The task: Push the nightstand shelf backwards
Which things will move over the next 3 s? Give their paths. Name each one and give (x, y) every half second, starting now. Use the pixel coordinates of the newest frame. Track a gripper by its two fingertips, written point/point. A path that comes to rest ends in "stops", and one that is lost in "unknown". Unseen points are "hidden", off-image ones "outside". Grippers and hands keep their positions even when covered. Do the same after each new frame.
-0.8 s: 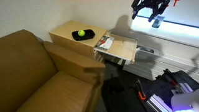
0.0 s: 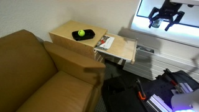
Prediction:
black robot gripper: (150, 27)/(166, 30) (156, 36)/(169, 43) (154, 43)/(167, 49) (144, 53)/(156, 58) (139, 55)/(150, 61) (135, 56)/(146, 61) (132, 57)/(141, 62)

